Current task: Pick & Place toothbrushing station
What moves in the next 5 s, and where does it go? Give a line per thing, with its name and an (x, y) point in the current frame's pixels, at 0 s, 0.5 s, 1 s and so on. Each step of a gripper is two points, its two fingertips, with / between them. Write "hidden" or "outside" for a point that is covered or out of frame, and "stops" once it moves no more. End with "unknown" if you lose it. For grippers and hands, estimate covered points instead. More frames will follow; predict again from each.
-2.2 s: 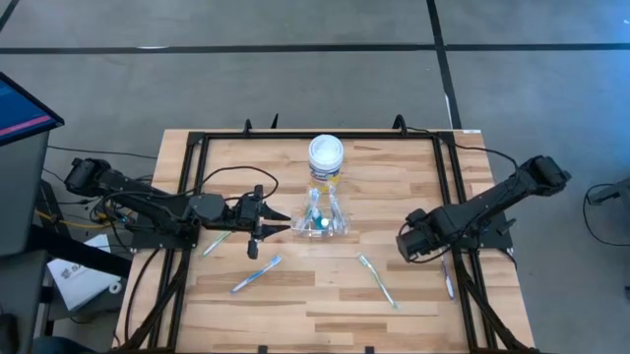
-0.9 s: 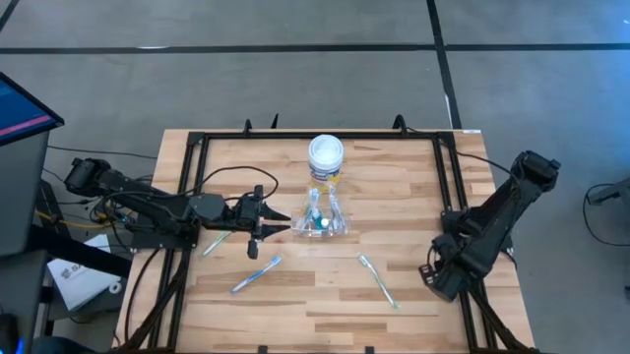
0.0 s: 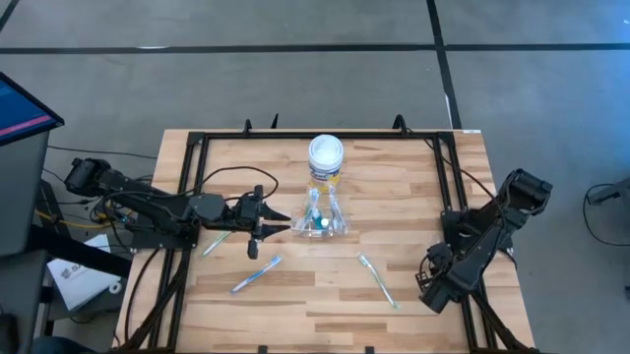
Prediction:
purple toothbrush: hidden (445, 268) (435, 263) (425, 258) (414, 253) (390, 238) (355, 231) (323, 228) (311, 225) (306, 223) (304, 223)
robot's left gripper: (291, 219)/(291, 226) (291, 219)/(291, 226) (291, 219)/(291, 226) (291, 219)/(291, 226) (291, 219)/(291, 226) (291, 219)/(291, 226) (291, 219)/(291, 225) (291, 218)/(291, 224) (300, 223)/(299, 231) (302, 216)/(301, 229) (308, 219)/(306, 232)
robot's right gripper: (445, 273)/(449, 271) (447, 276)/(451, 275) (446, 279)/(450, 278) (440, 274)/(441, 273) (420, 263)/(420, 263) (395, 249)/(395, 249) (363, 240)/(363, 240) (332, 238)/(332, 237) (319, 232)/(319, 232) (315, 233)/(315, 232) (314, 229)/(314, 229)

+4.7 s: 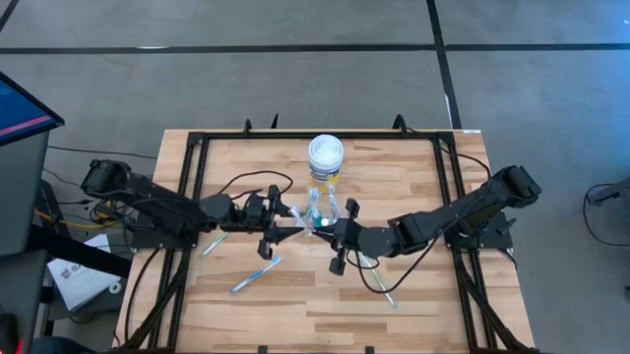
robot's left gripper: (305, 215)/(304, 228) (308, 219)/(306, 230) (307, 223)/(307, 224) (308, 224)/(308, 225) (301, 222)/(301, 222) (300, 213)/(300, 214) (301, 208)/(301, 209) (300, 210)/(300, 211) (304, 212)/(304, 213) stops
robot's right gripper: (314, 230)/(314, 230) (313, 230)/(313, 230) (312, 230)/(313, 228) (314, 228)/(315, 225) (320, 219)/(321, 215) (322, 229)/(324, 225) (324, 234)/(326, 230) stops

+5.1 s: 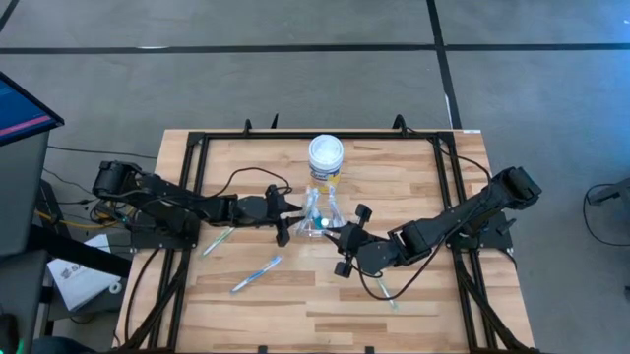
green toothbrush: (220, 239) (220, 239) (220, 239) (220, 239) (220, 239) (220, 240) (221, 239) (226, 238) (237, 237) (250, 235) (269, 232)
robot's left gripper: (302, 209)/(304, 217) (284, 207)/(287, 215) (259, 217)/(262, 224) (236, 225)/(241, 231) (228, 225)/(233, 231) (225, 227)/(230, 233) (226, 230)/(229, 234) (230, 232)/(231, 232) (240, 230)/(240, 230) (255, 230)/(255, 230) (271, 228)/(271, 228)

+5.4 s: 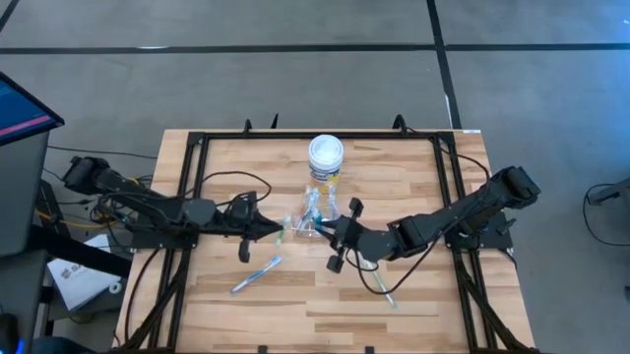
green toothbrush: (283, 230) (289, 230) (293, 230) (296, 231) (302, 230) (308, 231) (314, 229) (320, 226) (335, 217) (345, 212) (348, 212)
robot's left gripper: (283, 227)/(283, 227) (289, 227)/(289, 227) (291, 226)/(291, 226) (295, 228)/(295, 228) (303, 229)/(303, 229) (307, 230)/(307, 230) (307, 227)/(307, 229) (291, 220)/(291, 226) stops
robot's right gripper: (315, 226)/(317, 223) (308, 232)/(309, 228) (306, 236)/(308, 228) (304, 232)/(307, 220) (303, 229)/(306, 219) (304, 226)/(306, 222) (306, 225)/(306, 224) (316, 219)/(316, 219) (339, 208)/(339, 208) (344, 198)/(344, 198) (347, 199)/(347, 199)

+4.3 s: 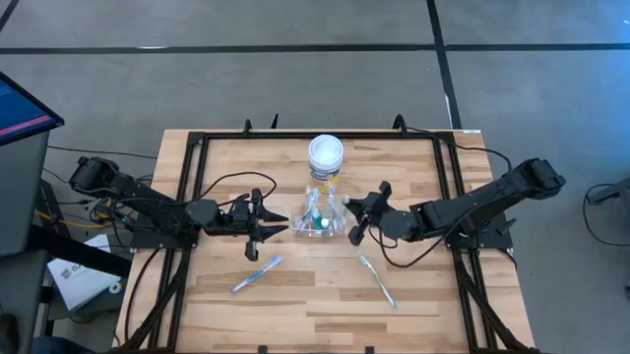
robot's right gripper: (344, 201)/(344, 200) (347, 198)/(347, 198) (350, 203)/(351, 202) (348, 205)/(349, 205) (342, 209)/(344, 207) (343, 203)/(348, 196) (348, 220)/(353, 211) (362, 255)/(364, 248) (369, 270)/(372, 264) stops

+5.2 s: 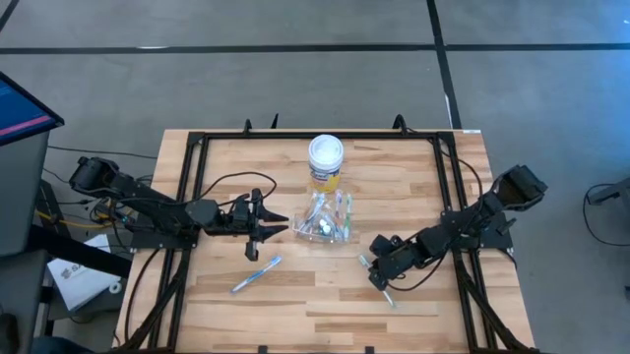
green toothbrush: (379, 281) (380, 278) (376, 269) (368, 249) (357, 233) (352, 225) (348, 220) (345, 216) (341, 223) (341, 225) (341, 230)
robot's right gripper: (369, 269)/(373, 264) (369, 268)/(370, 267) (365, 261)/(365, 261) (361, 240)/(361, 240) (350, 223)/(350, 223) (349, 211)/(349, 211) (347, 202)/(347, 202) (340, 208)/(340, 208) (338, 218)/(338, 218) (337, 220)/(337, 220) (338, 224)/(338, 224)

